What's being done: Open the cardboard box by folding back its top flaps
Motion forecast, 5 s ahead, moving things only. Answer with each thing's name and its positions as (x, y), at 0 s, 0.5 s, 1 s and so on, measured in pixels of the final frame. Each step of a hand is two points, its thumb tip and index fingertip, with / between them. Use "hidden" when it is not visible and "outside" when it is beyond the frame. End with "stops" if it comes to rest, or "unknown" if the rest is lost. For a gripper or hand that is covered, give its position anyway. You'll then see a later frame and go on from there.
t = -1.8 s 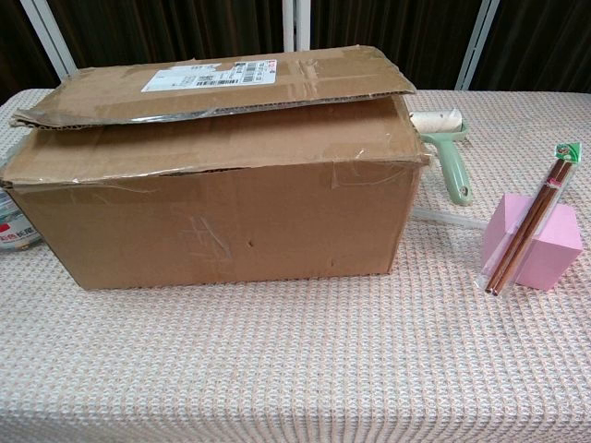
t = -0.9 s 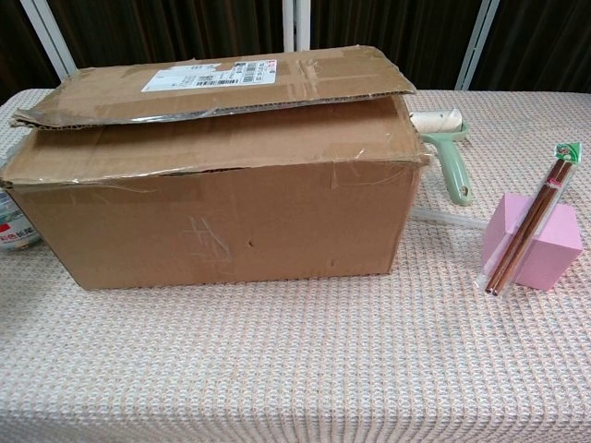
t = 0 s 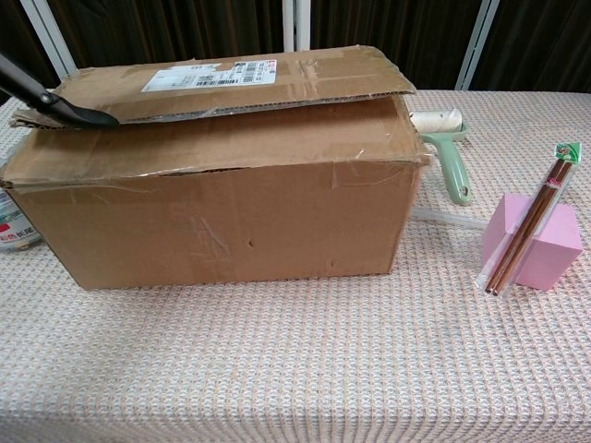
brown cardboard box: (216, 170) (216, 169) (215, 156) (215, 163) (215, 168) (215, 168) (215, 168) (215, 168) (215, 168) (215, 168) (216, 161)
left robot hand: (117, 122)/(115, 102) (126, 127)/(129, 98) outside outside outside outside outside outside outside outside outside
right robot hand: outside outside outside outside outside outside outside outside (269, 16)/(231, 31) (271, 27)/(231, 38) (284, 15)/(244, 27)

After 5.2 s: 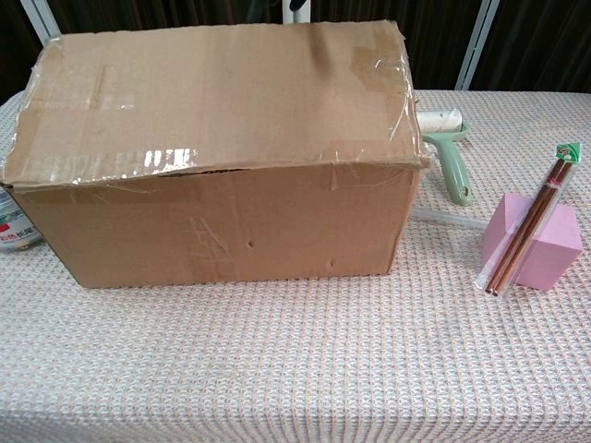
brown cardboard box: (217, 157) (216, 142) (225, 138) (221, 182) (220, 199) (220, 199) (235, 197) (253, 191) (259, 188) (267, 187) (277, 187)
right robot hand: (292, 6)/(251, 17) outside outside (338, 2)/(246, 13) (270, 24)/(206, 59) (231, 69)/(196, 117) (253, 68)/(235, 117) (303, 14)/(285, 53) outside outside outside

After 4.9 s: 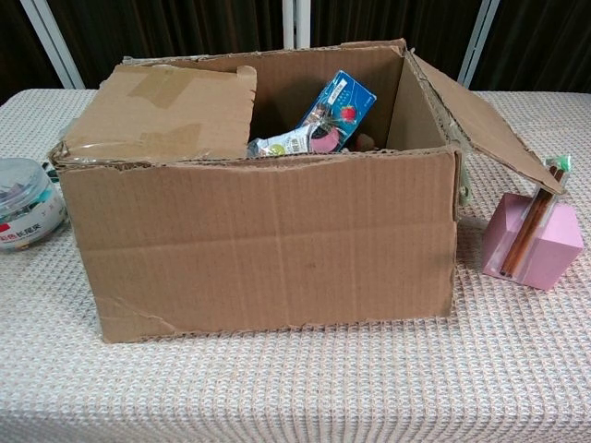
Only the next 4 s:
brown cardboard box: (277, 187) (277, 187) (277, 187) (277, 187) (277, 187) (267, 186) (242, 183) (230, 181) (229, 184)
left robot hand: outside outside (235, 98)/(296, 25) (276, 98)/(289, 98) (266, 121)/(271, 118) (240, 109)/(241, 103) (170, 34)/(178, 34) outside outside

